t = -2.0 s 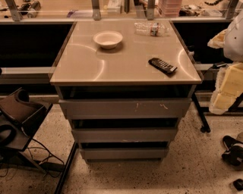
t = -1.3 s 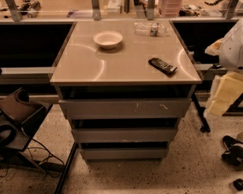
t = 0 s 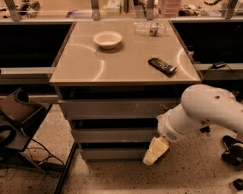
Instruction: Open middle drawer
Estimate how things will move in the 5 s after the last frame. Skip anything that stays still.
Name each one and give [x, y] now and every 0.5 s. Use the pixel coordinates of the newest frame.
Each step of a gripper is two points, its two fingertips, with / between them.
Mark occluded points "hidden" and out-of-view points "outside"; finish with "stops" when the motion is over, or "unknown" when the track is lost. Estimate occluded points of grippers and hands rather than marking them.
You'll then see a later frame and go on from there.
robot gripper: [158, 117]/[145, 163] [155, 124]/[142, 167] [152, 125]/[140, 167] [147, 125]/[135, 165] [145, 120]/[132, 159] [147, 123]/[132, 156] [150, 122]/[133, 150] [149, 121]/[132, 148] [146, 121]/[129, 144] [144, 122]/[128, 142] [142, 124]/[128, 141]

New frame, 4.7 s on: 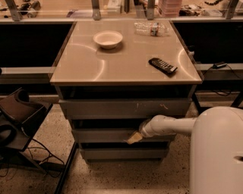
gray drawer: [125, 128] [125, 128] [125, 129] [125, 130] [125, 132] [125, 134] [125, 135] [125, 137] [125, 141] stops
robot gripper: [144, 122]/[128, 142] [142, 125]/[128, 141] [140, 127]/[130, 139] [139, 129]/[131, 138] [138, 131]/[131, 140] [137, 133]/[131, 143] [137, 134]/[131, 145] [138, 137]/[131, 148] [137, 144]/[131, 156] [137, 145]/[131, 157] [137, 146]/[131, 158]

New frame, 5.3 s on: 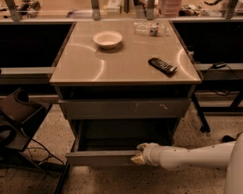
gray drawer: [125, 143] [125, 145] [125, 147] [125, 148] [126, 150] [126, 151] [126, 153] [126, 154] stops
robot gripper: [137, 147]/[131, 159] [137, 151]/[132, 163] [138, 155]/[133, 167] [139, 156]/[133, 169] [139, 159]/[133, 172] [139, 162]/[133, 175] [139, 164]/[134, 177] [140, 167]/[134, 181] [140, 169]/[134, 182] stops

